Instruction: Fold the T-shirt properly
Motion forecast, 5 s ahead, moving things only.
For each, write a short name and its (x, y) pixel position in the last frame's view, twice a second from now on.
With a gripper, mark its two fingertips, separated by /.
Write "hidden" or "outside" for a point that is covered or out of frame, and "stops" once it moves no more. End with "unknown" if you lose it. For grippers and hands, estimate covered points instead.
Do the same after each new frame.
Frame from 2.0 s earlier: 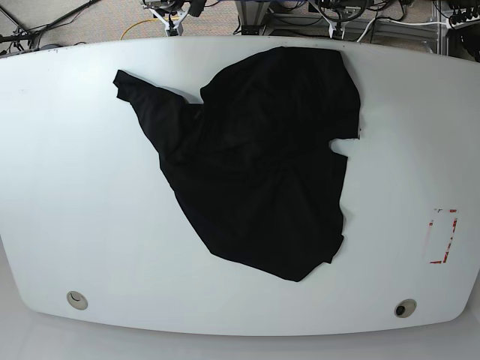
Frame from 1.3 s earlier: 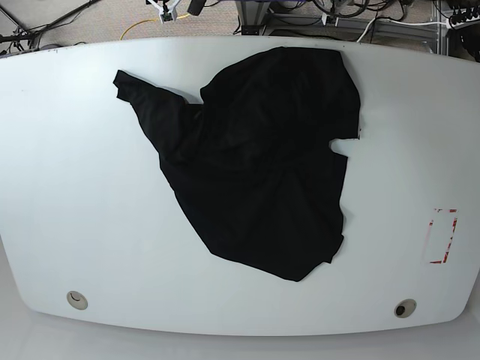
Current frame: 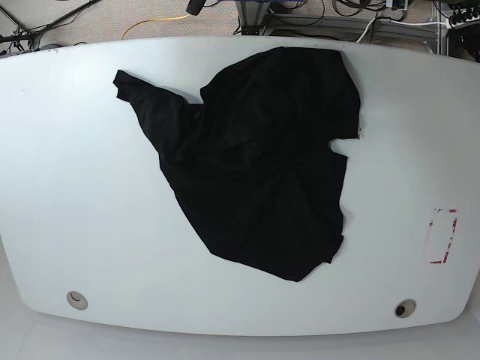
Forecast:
black T-shirt: (257, 155) (257, 155) (257, 155) (257, 155) (257, 155) (257, 155) (255, 154) (248, 150) (227, 141) (219, 137) (219, 137)
robot's left gripper: (395, 9)/(369, 4) (406, 21)/(378, 16) (410, 37)/(369, 31) (411, 57)/(369, 52) (410, 73)/(367, 68) (411, 81)/(368, 76) (413, 95)/(370, 91) (417, 128)/(373, 126) (404, 167)/(362, 172) (364, 186)/(325, 187) (344, 196)/(309, 198)
robot's right gripper: outside (137, 15)/(113, 13) (162, 48)/(139, 52) (181, 80)/(151, 87) (216, 84)/(189, 95) (241, 89)/(214, 98) (221, 98)/(220, 98) (159, 90)/(157, 90) (115, 82)/(114, 82) stops

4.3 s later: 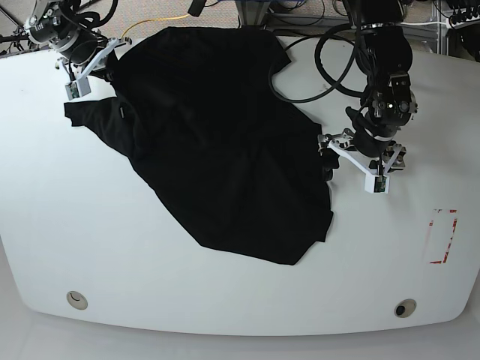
black T-shirt: (219, 137) (219, 137) (219, 137) (237, 133) (256, 127) (269, 121) (270, 121) (271, 121) (270, 121) stops
robot's left gripper: (372, 188)/(332, 188) (353, 189)/(316, 191) (314, 197)/(311, 196) (345, 182)/(343, 181) (376, 125)/(375, 125) (412, 121)/(386, 111) (451, 128)/(427, 128) (445, 135)/(423, 136) (421, 149)/(399, 147) (406, 151)/(405, 151) (427, 160)/(426, 160)
robot's right gripper: (118, 80)/(117, 81) (119, 80)/(117, 81) (118, 80)/(117, 80) (123, 76)/(122, 76) (124, 94)/(123, 94) (126, 92)/(125, 92) stops

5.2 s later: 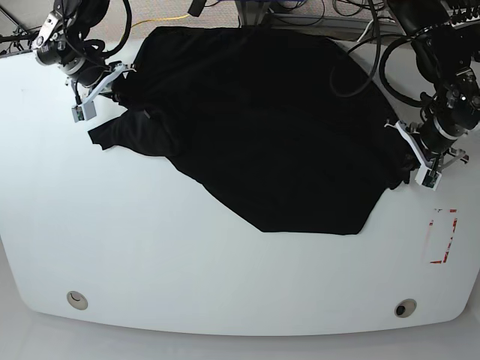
black T-shirt: (266, 124) (227, 145) (225, 196) (246, 263) (264, 303) (236, 228) (234, 175) (247, 151) (257, 141) stops
robot's left gripper: (410, 173)/(409, 172) (397, 229)/(396, 229) (396, 284)/(395, 284) outside outside (430, 251)/(429, 251) (414, 136)/(413, 135) (427, 84)/(427, 84) (439, 91)/(418, 86) (455, 129)/(434, 124) (463, 152)/(441, 148)
robot's right gripper: (126, 100)/(125, 100) (108, 146)/(107, 146) (93, 230)/(92, 230) (70, 329)/(69, 329) (42, 342)/(41, 342) (60, 222)/(59, 222) (74, 151)/(73, 151) (87, 123)/(83, 123) (86, 127)/(61, 124) (92, 175)/(70, 168) (98, 195)/(78, 186)

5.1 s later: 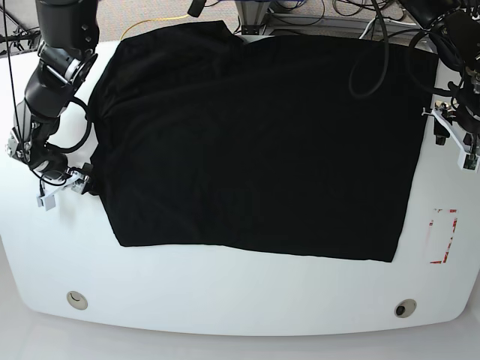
black T-shirt: (257, 141) (257, 141) (257, 141) (257, 141) (257, 141) (254, 142) (251, 147) (252, 161) stops
robot's left gripper: (463, 154)/(442, 150) (460, 169)/(439, 165) (449, 191)/(429, 190) (425, 219)/(407, 223) (418, 219)/(402, 225) (400, 225)/(390, 228) (395, 229)/(395, 229) (408, 231)/(407, 232) (438, 226)/(416, 231) (433, 170)/(409, 165) (428, 126)/(404, 120)
robot's right gripper: (99, 193)/(79, 184) (125, 201)/(106, 192) (121, 192)/(117, 190) (121, 190)/(120, 189) (121, 190)/(120, 189) (121, 190)/(119, 190) (116, 223)/(114, 223) (134, 258)/(113, 258) (104, 221)/(72, 217) (89, 159)/(63, 152) (95, 111)/(72, 106)

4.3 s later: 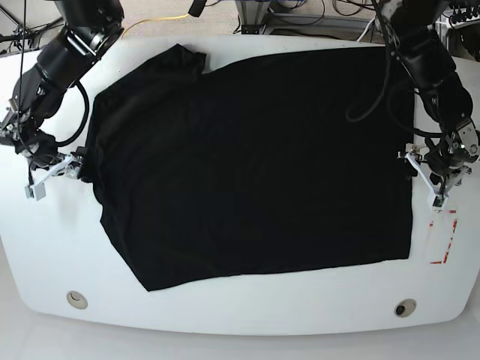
black T-shirt: (253, 164) (253, 164) (253, 164) (253, 164) (253, 164) (253, 164) (253, 156) (259, 151) (258, 170) (257, 180) (258, 186)
robot's left gripper: (429, 190)/(406, 186) (434, 138)/(410, 133) (423, 104)/(400, 98) (428, 91)/(406, 88) (418, 84)/(397, 80) (395, 78)/(394, 78) (422, 82)/(422, 82) (436, 101)/(435, 100) (439, 151)/(438, 151) (427, 165)/(426, 165) (415, 176)/(414, 176)
robot's right gripper: (93, 185)/(65, 178) (89, 128)/(62, 122) (105, 105)/(83, 100) (120, 107)/(106, 104) (119, 105)/(110, 103) (116, 102)/(113, 101) (111, 89)/(110, 89) (118, 91)/(117, 91) (114, 126)/(114, 126) (114, 156)/(114, 156) (117, 180)/(116, 180)

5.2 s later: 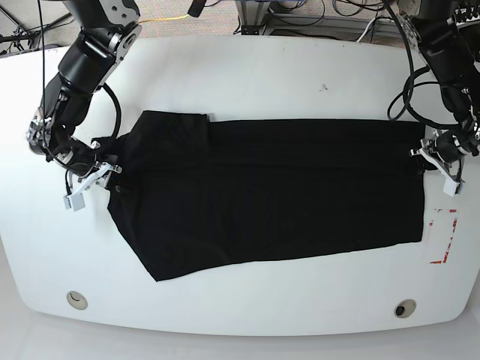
black T-shirt: (258, 189) (258, 189) (258, 189) (257, 190) (257, 191) (257, 190) (264, 187) (264, 187) (262, 186) (255, 182) (260, 149)
robot's left gripper: (414, 179)/(414, 179) (425, 185)/(408, 185) (422, 179)/(401, 175) (407, 158)/(387, 156) (411, 160)/(390, 156) (411, 160)/(390, 156) (427, 164)/(404, 158) (441, 166)/(419, 162) (433, 158)/(413, 157) (410, 150)/(409, 150) (422, 109)/(420, 109)
robot's right gripper: (127, 191)/(118, 189) (108, 177)/(84, 177) (103, 151)/(78, 151) (119, 154)/(108, 154) (98, 148)/(87, 150) (90, 149)/(73, 155) (113, 152)/(95, 156) (119, 150)/(102, 152) (119, 149)/(102, 151) (110, 132)/(109, 132) (96, 90)/(94, 90)

